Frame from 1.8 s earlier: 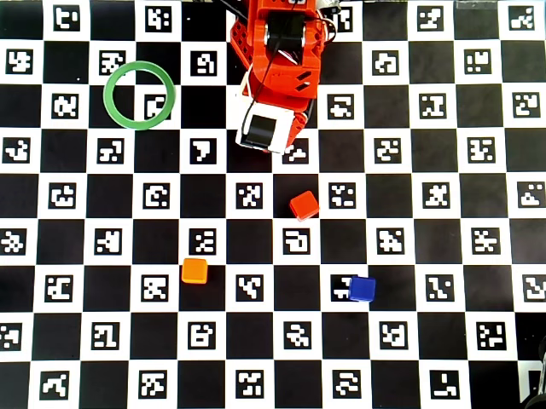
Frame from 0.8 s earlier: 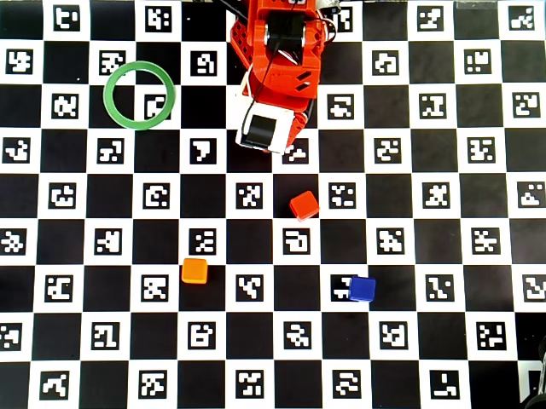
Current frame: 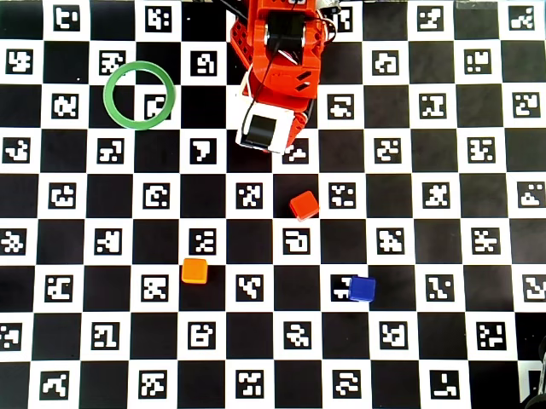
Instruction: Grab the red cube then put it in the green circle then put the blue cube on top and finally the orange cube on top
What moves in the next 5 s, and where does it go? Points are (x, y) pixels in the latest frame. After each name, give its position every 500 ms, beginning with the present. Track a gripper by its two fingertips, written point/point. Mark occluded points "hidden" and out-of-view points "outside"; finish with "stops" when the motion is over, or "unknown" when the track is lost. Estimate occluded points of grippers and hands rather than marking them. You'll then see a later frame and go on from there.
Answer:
red and white robot gripper: (278, 136)/(276, 133) (278, 136)/(276, 133) (279, 137)/(276, 133) (287, 140)/(282, 133) (310, 159)/(296, 138) (331, 201)/(310, 160) (337, 225)/(312, 176) (338, 235)/(310, 184) (329, 242)/(303, 191) (320, 230)/(302, 193) (317, 216)/(304, 191)

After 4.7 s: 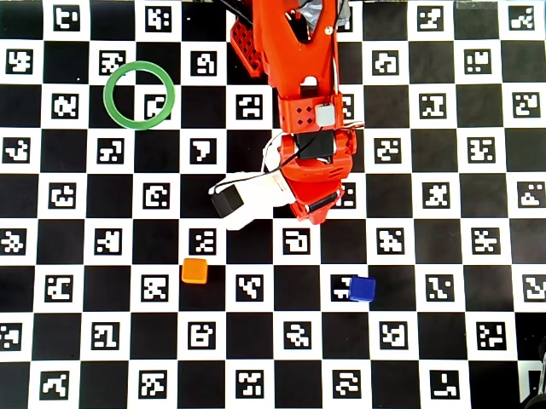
red cube: (305, 205) (311, 199) (282, 194) (202, 160) (147, 121) (122, 87) (128, 90) (133, 91) (136, 92) stops
red and white robot gripper: (315, 222)/(301, 194) (319, 213)/(306, 188) (288, 210)/(279, 182) (203, 176)/(202, 148) (148, 138)/(146, 109) (123, 101)/(120, 75) (129, 106)/(126, 78) (134, 108)/(131, 79) (138, 110)/(134, 80) (141, 115)/(135, 80) (146, 125)/(136, 79)

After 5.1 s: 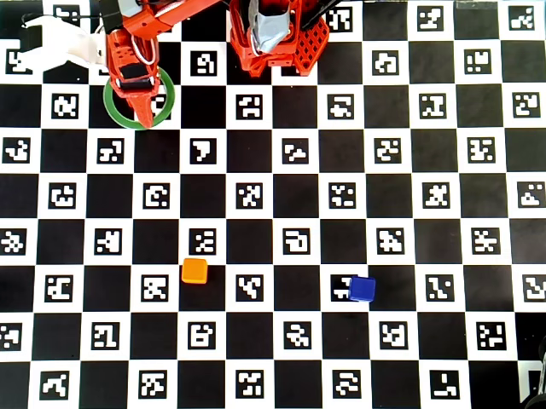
red and white robot gripper: (147, 127)/(136, 78) (130, 131)/(125, 77) (159, 165)/(156, 108) (224, 219)/(220, 162) (300, 273)/(295, 217) (352, 317)/(359, 261) (357, 314)/(361, 264) (366, 326)/(367, 271) (370, 333)/(366, 275) (368, 333)/(365, 277) (365, 323)/(363, 277)

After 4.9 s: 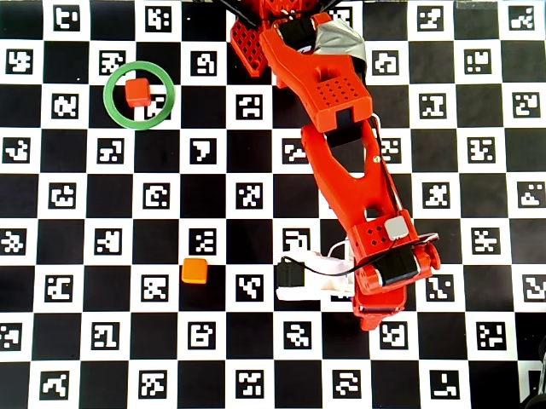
blue cube: hidden hidden hidden hidden hidden (186, 136) (162, 95) (152, 78) (146, 80) (141, 81) (139, 83)
red and white robot gripper: (365, 328)/(363, 277) (363, 302)/(363, 277) (364, 297)/(363, 272) (324, 260)/(320, 235) (265, 214)/(259, 188) (191, 151)/(183, 124) (166, 110)/(159, 83) (155, 93)/(148, 66) (150, 95)/(142, 68) (144, 97)/(137, 69) (142, 99)/(135, 72)

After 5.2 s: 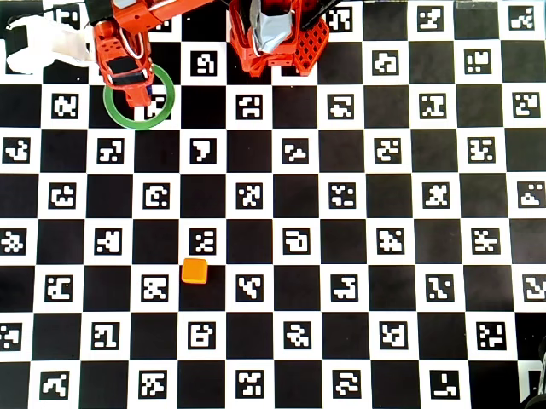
red and white robot gripper: (142, 100)/(135, 72) (140, 101)/(133, 73) (146, 119)/(134, 73) (141, 118)/(127, 66) (138, 135)/(131, 76) (176, 207)/(180, 147) (186, 261)/(190, 204) (192, 294)/(196, 241) (190, 307)/(194, 254) stops

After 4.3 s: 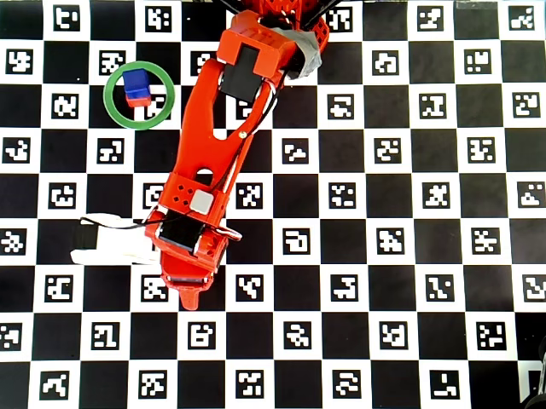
orange cube: hidden hidden hidden hidden hidden hidden (168, 155) (155, 126) (145, 88) (140, 72) (133, 68)
red and white robot gripper: (190, 308)/(195, 256) (193, 309)/(196, 257) (195, 310)/(197, 258) (196, 300)/(198, 258) (197, 281)/(199, 254) (197, 260)/(198, 233) (181, 201)/(180, 173) (159, 142)/(155, 115) (151, 104)/(143, 76) (147, 88)/(138, 60) (140, 83)/(131, 56)

